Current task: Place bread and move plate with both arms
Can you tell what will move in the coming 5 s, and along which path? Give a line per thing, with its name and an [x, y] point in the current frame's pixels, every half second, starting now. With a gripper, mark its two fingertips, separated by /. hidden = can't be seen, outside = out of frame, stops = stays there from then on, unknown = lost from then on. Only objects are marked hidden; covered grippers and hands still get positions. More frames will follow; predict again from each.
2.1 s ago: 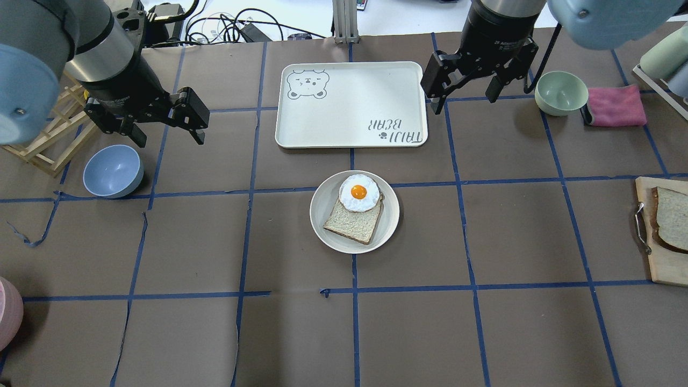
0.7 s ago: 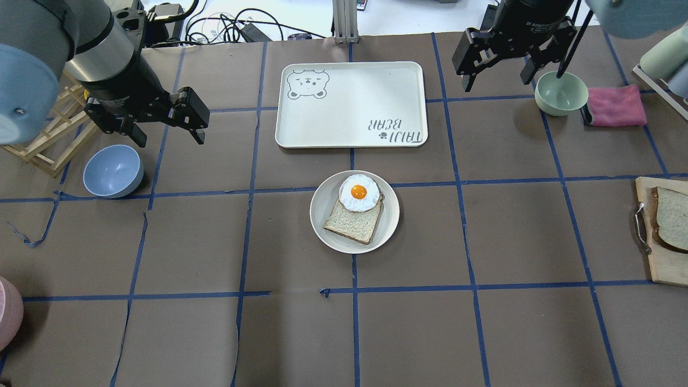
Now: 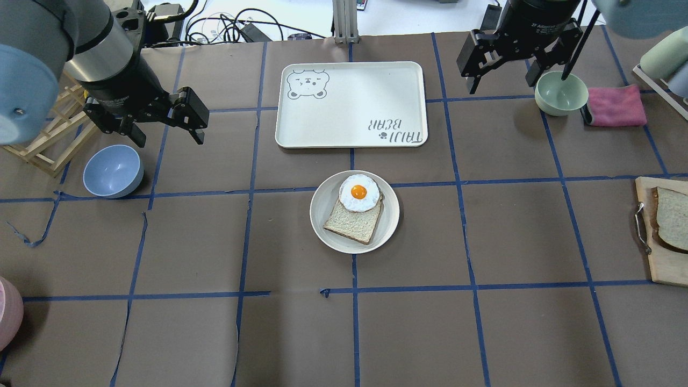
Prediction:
robot's right gripper: [472, 89]/[526, 83] [474, 90]/[529, 83] [475, 88]/[530, 81] [526, 96]/[580, 94] [600, 149]/[654, 148] [631, 191]/[676, 192] [650, 206]/[684, 208] [653, 210]/[681, 211] [651, 212]/[678, 213] [653, 213]/[675, 214] [657, 214]/[665, 214]

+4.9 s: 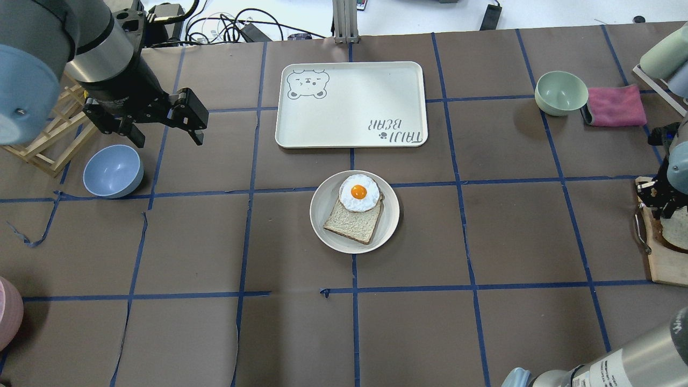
dark-crusted bread slice: [679, 223] [680, 222] [677, 212] [642, 195] [541, 201] [439, 207] [366, 212] [363, 212] [360, 211] [355, 205] [355, 205]
robot's right gripper: [657, 214]/[667, 214] [660, 216]/[661, 216] [667, 201]/[668, 201] [636, 175]/[637, 175] [514, 170]/[515, 170] [392, 192]/[393, 192] [350, 194]/[351, 195] [349, 198]/[350, 198] [348, 196]/[349, 197] [342, 185]/[366, 195] [358, 148]/[401, 158]

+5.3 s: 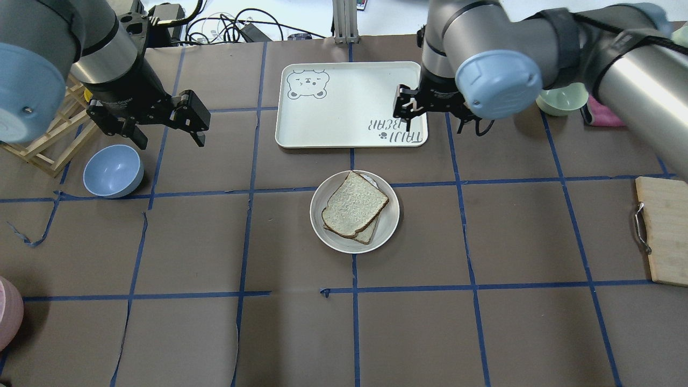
dark-crusted bread slice: [355, 205] [355, 205] [355, 205] [355, 205] [355, 205] [355, 204] [354, 201] [353, 195] [352, 178] [350, 160] [348, 121]
round white plate: [355, 212] [355, 212] [355, 212] [355, 212] [355, 212] [354, 210] [353, 207] [352, 202] [350, 184] [348, 167] [344, 127]
square bread slice: [355, 217] [355, 217] [355, 217] [355, 217] [355, 217] [354, 216] [353, 212] [352, 207] [351, 190] [350, 172] [347, 132]
fried egg: hidden hidden hidden hidden hidden hidden hidden hidden hidden [344, 146] [341, 110]
robot's left gripper: [148, 146]/[201, 143] [169, 148]/[218, 146] [222, 154]/[264, 155] [269, 168]/[296, 173] [294, 180]/[318, 187] [309, 191]/[330, 198] [318, 195]/[322, 196] [313, 187]/[315, 187] [307, 175]/[309, 175] [303, 162]/[305, 162] [300, 122]/[301, 122]
robot's right gripper: [406, 129]/[452, 132] [450, 127]/[501, 122] [444, 114]/[496, 108] [451, 116]/[503, 109] [450, 115]/[503, 109] [453, 100]/[507, 93] [466, 89]/[521, 81] [457, 100]/[512, 93] [455, 109]/[508, 102] stops

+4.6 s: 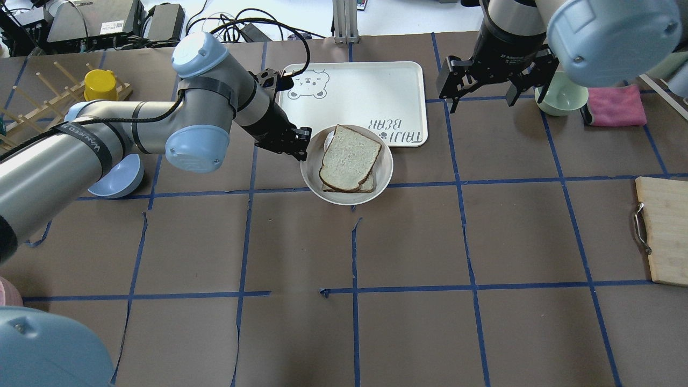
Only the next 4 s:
dark-crusted bread slice: [349, 158] [349, 117] [351, 96] [353, 96] [352, 99] stops
round white plate: [347, 164] [344, 123] [347, 101] [349, 100] [349, 103] stops
square bread slice: [349, 170] [348, 128] [350, 106] [353, 105] [353, 107] stops
fried egg: [344, 146] [341, 106] [344, 85] [346, 85] [346, 88] stops
robot's left gripper: [302, 158]/[304, 157] [300, 116]/[302, 116] [305, 92]/[306, 92] [308, 97]/[309, 96] [297, 97]/[312, 94] [253, 93]/[288, 89] [203, 99]/[247, 96] [178, 141]/[228, 139] [165, 158]/[217, 158]

